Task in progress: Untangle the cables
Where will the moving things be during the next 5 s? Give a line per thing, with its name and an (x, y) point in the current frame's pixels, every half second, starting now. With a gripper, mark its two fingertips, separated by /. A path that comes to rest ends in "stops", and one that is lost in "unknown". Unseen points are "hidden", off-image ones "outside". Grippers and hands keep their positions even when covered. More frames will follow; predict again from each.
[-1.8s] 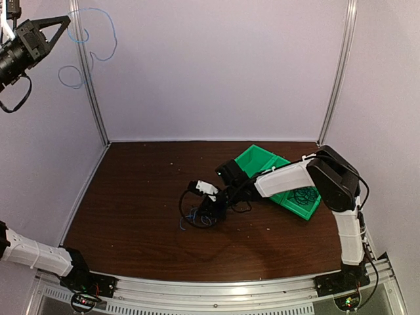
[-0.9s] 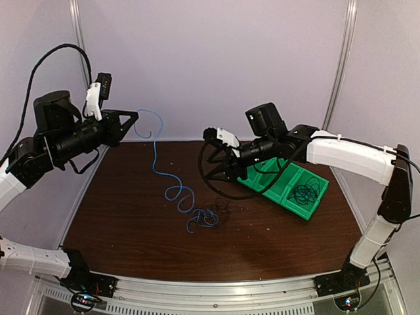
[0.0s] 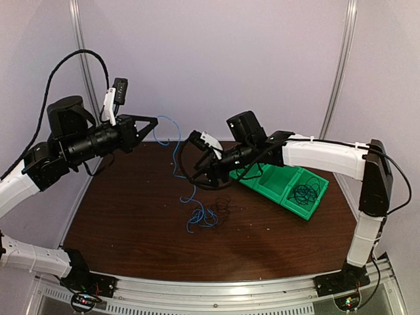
blue cable: (178, 167) (166, 156) (169, 161) (178, 177) (241, 131) (269, 132) (281, 140) (288, 139) (292, 145) (289, 158) (281, 179)
robot's left gripper: (157, 121)/(157, 121) (149, 116)/(150, 116) (145, 113)/(145, 113) (130, 121)/(143, 123) (149, 141)/(169, 151) (135, 144)/(154, 152) (134, 141)/(154, 148) stops
robot's right gripper: (190, 181)/(195, 169) (183, 188)/(184, 182) (177, 184)/(179, 181) (194, 154)/(194, 154) (252, 103)/(252, 103) (274, 115)/(274, 115) (289, 135)/(289, 134) (298, 127)/(298, 127) (304, 125)/(304, 124) (298, 145)/(298, 145) (287, 169)/(287, 169)

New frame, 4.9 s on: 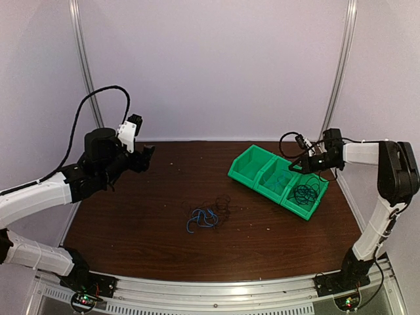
blue cable: (203, 219) (203, 219) (203, 219) (203, 219) (203, 219) (203, 220) (207, 219) (210, 217) (215, 217) (215, 221) (215, 221)
thin dark brown cable: (213, 211) (213, 211) (213, 211) (213, 211) (213, 211) (213, 211) (193, 177) (157, 117) (139, 91) (166, 157) (163, 145)
robot's left gripper: (134, 141)/(154, 148) (135, 141)/(154, 148) (140, 144)/(159, 151) (167, 185)/(178, 189) (173, 201)/(182, 203) (181, 203)/(187, 205) (177, 171)/(177, 171) (121, 56)/(122, 56) (102, 24)/(102, 24) (146, 116)/(147, 116) (143, 107)/(143, 107)
robot's right gripper: (289, 168)/(289, 168) (286, 165)/(287, 165) (291, 146)/(298, 142) (233, 188)/(235, 180) (211, 203)/(213, 196) (208, 214)/(211, 207) (211, 213)/(211, 211) (210, 213)/(211, 211) (213, 212)/(214, 210) (217, 186)/(218, 174) (194, 205)/(195, 187)

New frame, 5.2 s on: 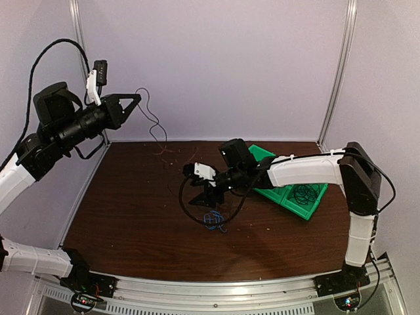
thin dark brown cable: (161, 140) (156, 128) (113, 98) (160, 143) (179, 173) (200, 188) (206, 183) (236, 157) (245, 158) (248, 162) (250, 164)
robot's left gripper: (140, 97)/(140, 97) (134, 86)/(134, 85) (86, 26)/(86, 26) (154, 119)/(154, 119) (172, 134)/(172, 134) (191, 154)/(191, 154) (190, 154)/(193, 155) (174, 155)/(185, 160) (164, 160)/(176, 165) (161, 162)/(173, 168) (160, 164)/(172, 170)
robot's right gripper: (190, 203)/(192, 185) (188, 192)/(188, 191) (209, 210)/(210, 207) (216, 196)/(217, 180) (200, 148)/(206, 133) (190, 152)/(192, 146) (195, 147)/(195, 147) (231, 119)/(231, 119) (246, 124)/(246, 124) (262, 116)/(262, 116) (262, 128)/(262, 128)

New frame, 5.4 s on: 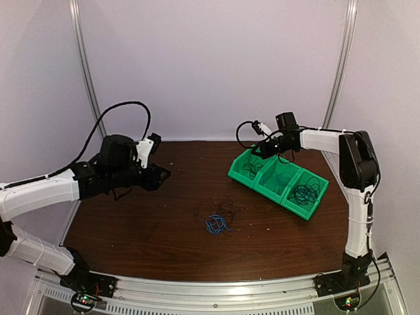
blue cable: (217, 224) (217, 224) (217, 224) (217, 224) (217, 224) (218, 225) (219, 230) (204, 217) (186, 201) (170, 198) (159, 203)
thin dark brown cable: (222, 210) (222, 210) (222, 210) (222, 210) (221, 208) (217, 197) (215, 167) (228, 139) (243, 110) (250, 100) (227, 163)
robot's left gripper: (158, 168)/(169, 174) (158, 171)/(170, 177) (166, 179)/(176, 184) (163, 174)/(174, 178) (163, 173)/(172, 177) (183, 177)/(192, 186) (218, 178)/(221, 179) (199, 183)/(201, 183) (184, 183)/(186, 183) (157, 191)/(165, 190) (147, 191)/(150, 190)
robot's right gripper: (253, 152)/(253, 152) (256, 155)/(263, 151) (226, 184)/(227, 175) (222, 209)/(220, 198) (212, 194)/(212, 194) (203, 152)/(203, 152) (218, 106)/(218, 106) (283, 28)/(283, 28) (338, 8)/(338, 8) (353, 1)/(353, 1) (305, 81)/(305, 81)

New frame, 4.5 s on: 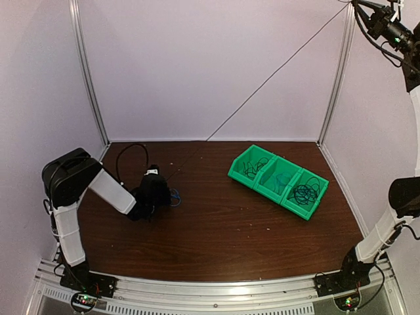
blue cable: (171, 198) (160, 202) (152, 206) (150, 209) (150, 213) (150, 217) (152, 218) (156, 215) stops
thin dark brown cable: (251, 96) (229, 159) (214, 209) (207, 222) (211, 223) (207, 185) (211, 140) (252, 125) (254, 106) (263, 123) (259, 146)
robot's left gripper: (158, 190)/(166, 189) (147, 192)/(150, 192) (144, 188)/(147, 188) (144, 189)/(147, 189) (145, 194)/(147, 194) (145, 202)/(148, 202) (146, 204)/(150, 204) (141, 200)/(152, 201) (140, 199)/(151, 199) stops
robot's right gripper: (353, 1)/(353, 1) (313, 67)/(313, 67) (278, 185)/(279, 171) (203, 213)/(204, 197) (182, 228)/(182, 222) (181, 156)/(181, 156) (220, 96)/(220, 95) (249, 70)/(249, 70) (262, 36)/(262, 36) (263, 77)/(263, 77) (258, 109)/(258, 109)

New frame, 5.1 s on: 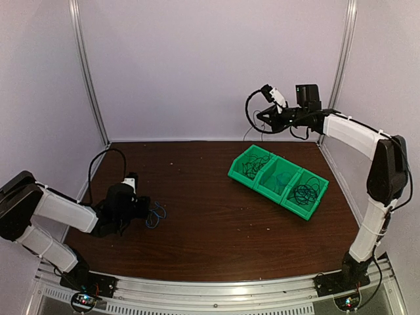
thin dark brown cable: (257, 152) (254, 160) (252, 165) (252, 158) (251, 165) (250, 166) stops
robot's left gripper: (138, 199)/(149, 199) (138, 202)/(149, 203) (138, 203)/(149, 203) (139, 204)/(149, 204) (138, 204)/(149, 204) (137, 203)/(148, 204) (135, 197)/(148, 197) (136, 198)/(148, 199) (135, 200)/(147, 200) (135, 194)/(151, 194) (134, 193)/(148, 189)
robot's right gripper: (258, 116)/(258, 116) (253, 135)/(253, 135) (247, 159)/(248, 159) (251, 128)/(251, 128) (254, 147)/(254, 147) (256, 159)/(256, 159) (255, 157)/(255, 157) (256, 164)/(256, 164) (251, 161)/(252, 160) (255, 153)/(263, 145) (211, 190)/(215, 180)

